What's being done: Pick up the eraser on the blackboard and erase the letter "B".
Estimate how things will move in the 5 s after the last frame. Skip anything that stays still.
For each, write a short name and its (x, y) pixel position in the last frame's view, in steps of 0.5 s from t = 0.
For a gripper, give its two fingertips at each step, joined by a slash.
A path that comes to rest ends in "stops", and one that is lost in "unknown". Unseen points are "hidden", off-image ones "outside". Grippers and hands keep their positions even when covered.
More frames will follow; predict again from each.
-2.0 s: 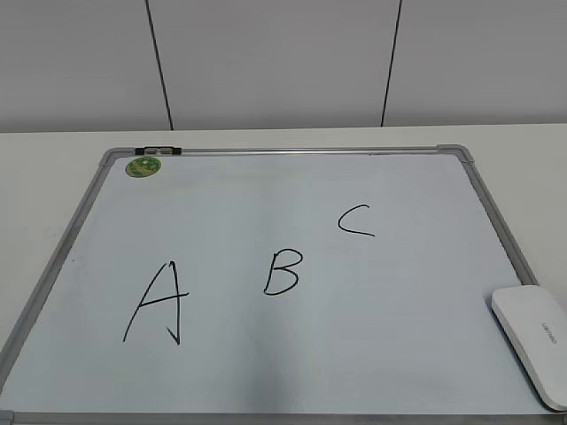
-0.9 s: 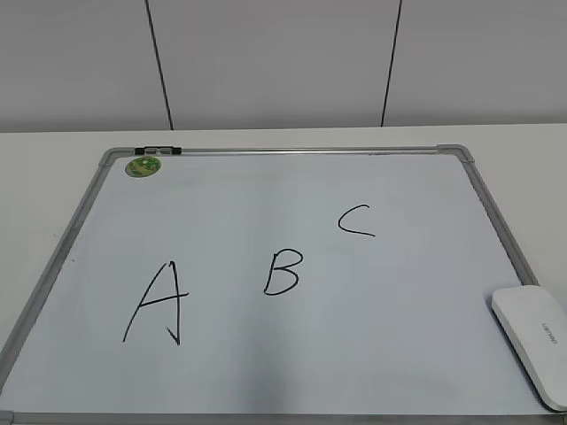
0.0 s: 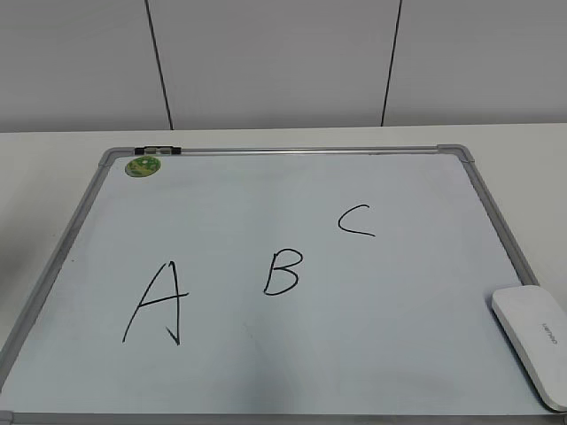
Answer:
left gripper: outside (0, 239)/(13, 239) (25, 242)/(47, 242) (37, 248)/(53, 248) (48, 254)/(60, 254) (53, 257)/(62, 256) stops
right gripper: outside outside outside outside outside outside outside outside (528, 358)/(565, 347) (521, 352)/(565, 341) (515, 354)/(565, 343)

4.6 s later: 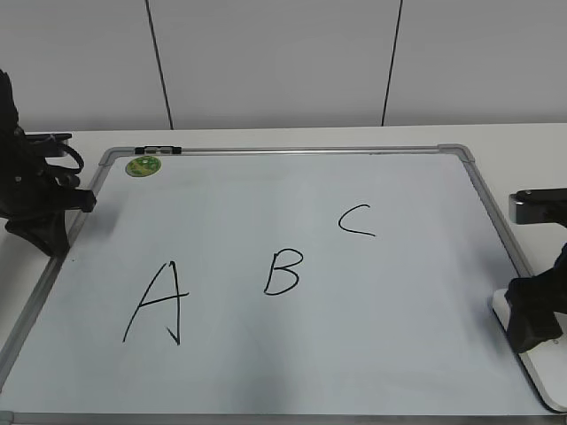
white board eraser: (541, 345) (541, 345) (541, 345) (541, 345) (509, 327) (431, 282) (343, 259) (324, 262) (301, 272) (271, 289) (289, 281)
right gripper: (516, 352)/(565, 342) (515, 355)/(565, 344) (514, 357)/(565, 345) (514, 357)/(565, 346) (481, 335)/(537, 324) (398, 284)/(461, 271) (316, 267)/(369, 248) (298, 270)/(349, 250) (274, 281)/(326, 257) (244, 298)/(297, 270) (260, 290)/(312, 265)

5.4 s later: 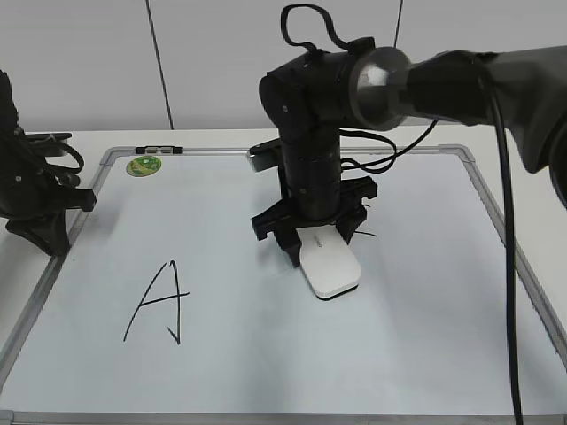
white board eraser: (323, 257) (365, 238) (441, 210) (495, 233) (503, 239) (506, 240) (497, 231) (495, 249) stops
left gripper: (53, 257)/(62, 256) (53, 257)/(62, 256) (53, 257)/(62, 256) (53, 257)/(62, 256) (53, 257)/(62, 256) (53, 257)/(62, 256) (53, 257)/(62, 256) (53, 257)/(62, 256) (53, 257)/(62, 256) (53, 257)/(62, 256) (44, 250)/(52, 249)
right gripper: (296, 267)/(346, 244) (336, 246)/(390, 225) (408, 217)/(471, 199) (462, 237)/(529, 230) (471, 243)/(537, 237) (475, 244)/(540, 239) (468, 234)/(530, 230) (466, 251)/(527, 246) (469, 246)/(530, 240) (465, 217)/(527, 215) (470, 217)/(532, 217)

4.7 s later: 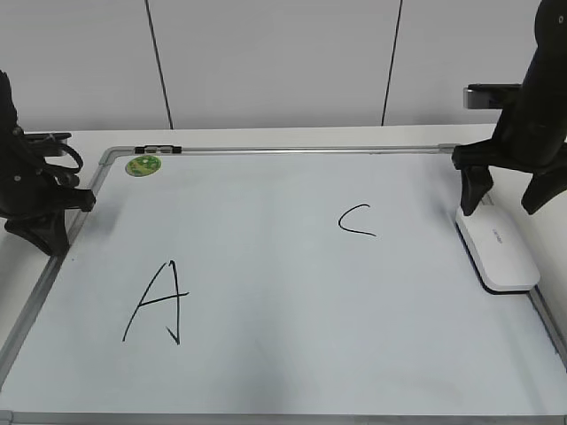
left gripper: (53, 257)/(62, 256) (39, 246)/(46, 245) (28, 238)/(35, 237) outside outside outside outside outside outside outside outside
right gripper: (467, 215)/(531, 214) (472, 219)/(532, 218) (482, 213)/(538, 212) (507, 176)/(559, 175) (534, 193)/(565, 191) (553, 222)/(565, 220) outside outside outside outside outside

